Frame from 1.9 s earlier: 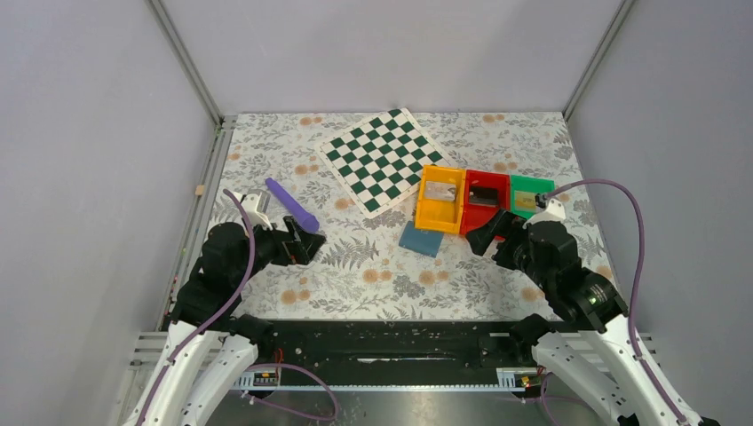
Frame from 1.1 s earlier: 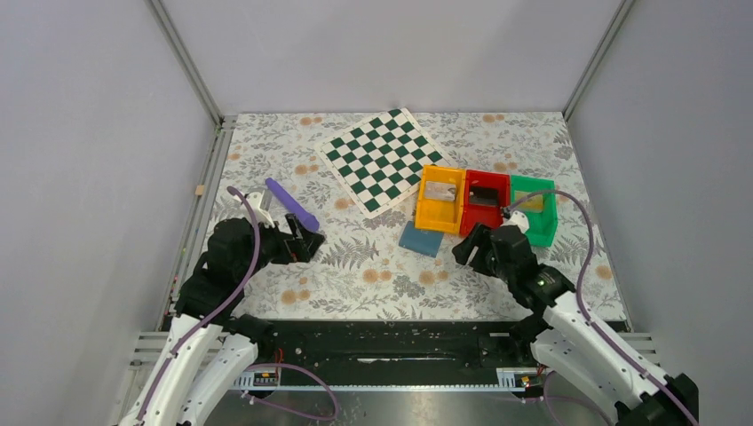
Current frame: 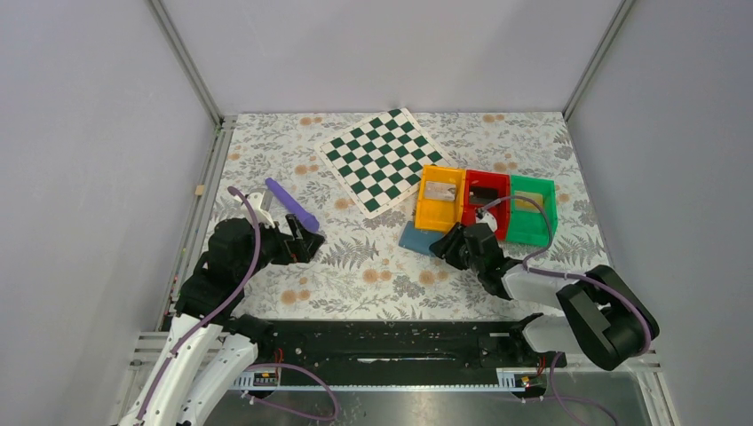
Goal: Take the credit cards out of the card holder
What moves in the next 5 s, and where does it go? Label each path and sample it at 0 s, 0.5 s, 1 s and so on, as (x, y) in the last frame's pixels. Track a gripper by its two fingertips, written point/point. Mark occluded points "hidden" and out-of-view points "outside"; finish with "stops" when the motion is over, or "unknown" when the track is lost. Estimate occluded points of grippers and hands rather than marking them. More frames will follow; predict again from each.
blue card holder: (421, 239) (418, 239) (412, 250) (389, 283) (378, 292) (378, 292) (382, 289) (386, 285) (386, 285) (384, 280) (395, 276)
robot's left gripper: (294, 236)/(323, 236) (294, 236)/(323, 236) (294, 236)/(323, 236) (296, 241)/(325, 239) (321, 270)/(343, 264) (344, 299)/(361, 293) (363, 304)/(372, 302) (363, 284)/(370, 283) (365, 292)/(372, 291) (372, 293)/(379, 292) (359, 270)/(374, 265)
robot's right gripper: (432, 246)/(442, 251) (433, 246)/(434, 247) (427, 256)/(427, 256) (405, 287)/(405, 287) (393, 285)/(403, 285) (387, 271)/(400, 266) (390, 285)/(400, 281) (398, 276)/(414, 271) (395, 281)/(407, 277) (397, 277)/(397, 277) (424, 260)/(424, 260)

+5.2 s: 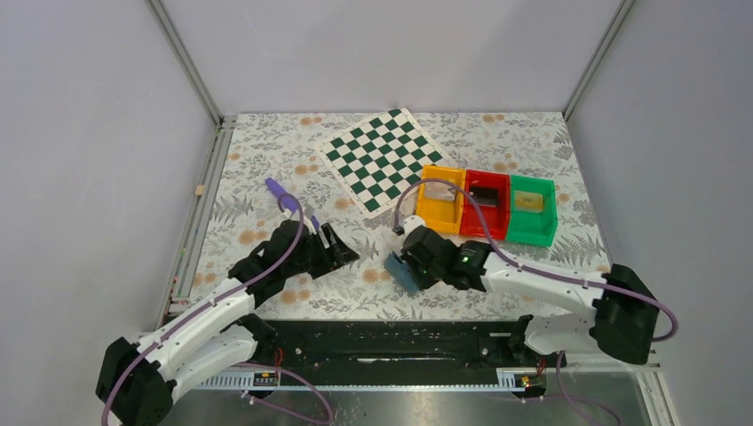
blue card holder: (401, 274) (384, 290) (386, 289) (389, 288) (391, 287) (393, 287) (393, 287) (393, 289) (394, 293) stops
robot's left gripper: (342, 264)/(358, 256) (336, 275)/(354, 267) (350, 287)/(363, 281) (364, 297)/(375, 293) (374, 283)/(381, 281) (379, 273)/(392, 273) (381, 282)/(396, 283) (386, 284)/(392, 284) (391, 285)/(391, 285) (393, 280)/(393, 280) (382, 292)/(396, 294)
robot's right gripper: (413, 277)/(414, 276) (387, 303)/(393, 297) (384, 286)/(393, 279) (392, 284)/(404, 278) (397, 294)/(406, 290) (407, 282)/(415, 280) (419, 290)/(428, 288) (419, 291)/(428, 289) (412, 292)/(420, 291) stops

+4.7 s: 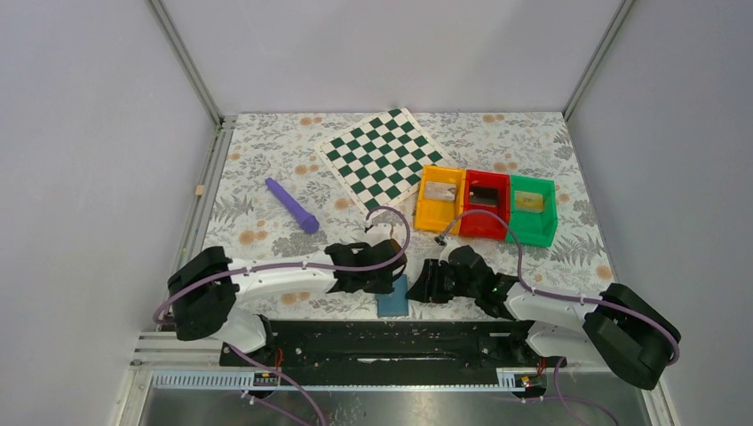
robot's left gripper: (385, 285)/(390, 286) (381, 293)/(395, 294) (387, 293)/(387, 293) (377, 286)/(377, 286) (354, 287)/(356, 286) (350, 278)/(355, 276) (380, 291)/(385, 291) (365, 286)/(369, 285) (348, 289)/(356, 289) stops
robot's right gripper: (406, 295)/(414, 295) (409, 296)/(417, 295) (409, 296)/(417, 295) (406, 295)/(414, 295) (399, 288)/(411, 287) (380, 301)/(389, 298) (379, 300)/(386, 299) (382, 297)/(389, 296) (385, 296)/(391, 294) (390, 288)/(397, 285) (394, 281)/(400, 278)

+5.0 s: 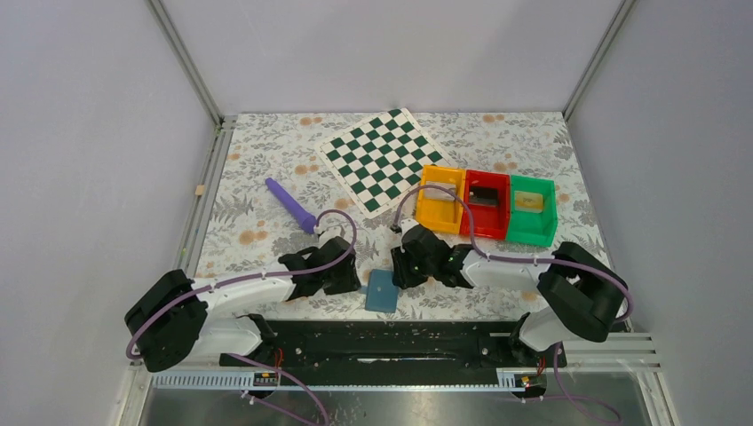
robot's left gripper: (349, 287)/(359, 285) (359, 288)/(360, 288) (366, 291)/(366, 291) (364, 294)/(364, 294) (364, 294)/(364, 294) (362, 295)/(362, 295) (361, 297)/(361, 297) (360, 293)/(360, 293) (354, 290)/(354, 290) (361, 287)/(361, 287) (363, 287)/(363, 287)
robot's right gripper: (393, 281)/(400, 278) (389, 269)/(395, 267) (378, 277)/(403, 266) (374, 298)/(403, 281) (375, 304)/(403, 285) (378, 299)/(403, 283) (382, 291)/(401, 280) (405, 279)/(405, 279) (410, 288)/(412, 287) (418, 276)/(432, 272) (391, 277)/(395, 275)

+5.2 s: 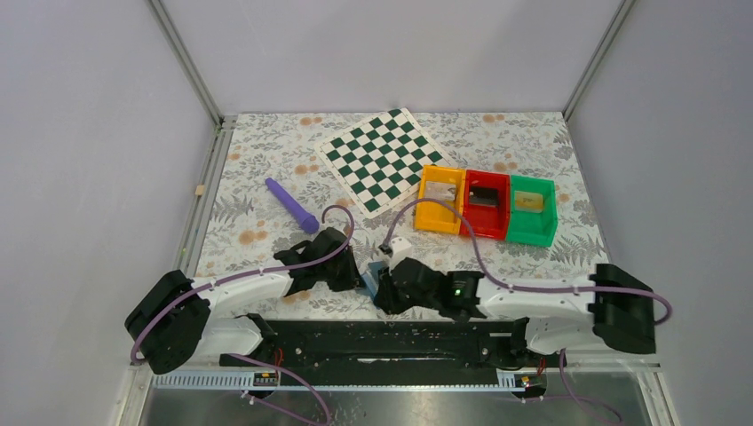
robot's right gripper: (374, 300)/(378, 298) (385, 287)/(395, 282) (379, 289)/(400, 277) (382, 290)/(397, 281) (395, 289)/(400, 287) (396, 291)/(399, 290) (398, 291)/(400, 291) (398, 288)/(406, 287) (396, 286)/(406, 283) (376, 289)/(400, 280) (381, 291)/(404, 281)

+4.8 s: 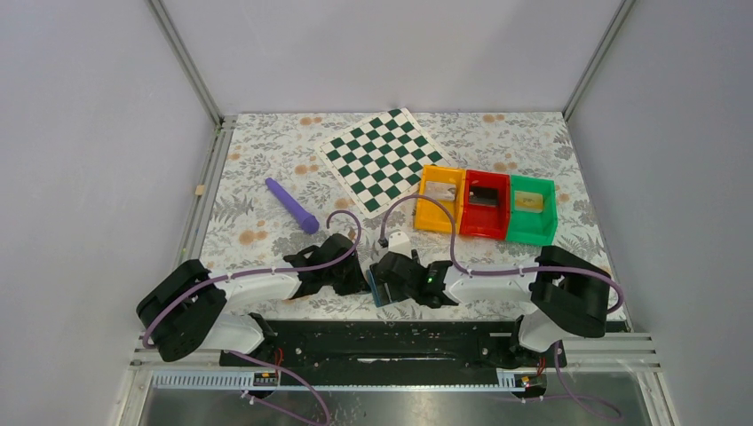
robot's left gripper: (370, 290)/(370, 290) (369, 290)/(369, 290) (368, 289)/(368, 289) (363, 288)/(363, 288) (363, 289)/(363, 289) (375, 283)/(375, 283) (379, 280)/(379, 280) (386, 284)/(386, 284) (393, 284)/(393, 284) (402, 285)/(402, 285) (412, 282)/(412, 282)
robot's right gripper: (380, 291)/(404, 281) (384, 289)/(403, 281) (386, 289)/(405, 283) (389, 290)/(407, 285) (388, 290)/(406, 286) (389, 292)/(405, 289) (388, 293)/(404, 291) (387, 293)/(402, 291) (391, 291)/(411, 289) (401, 283)/(422, 281) (411, 285)/(421, 282)

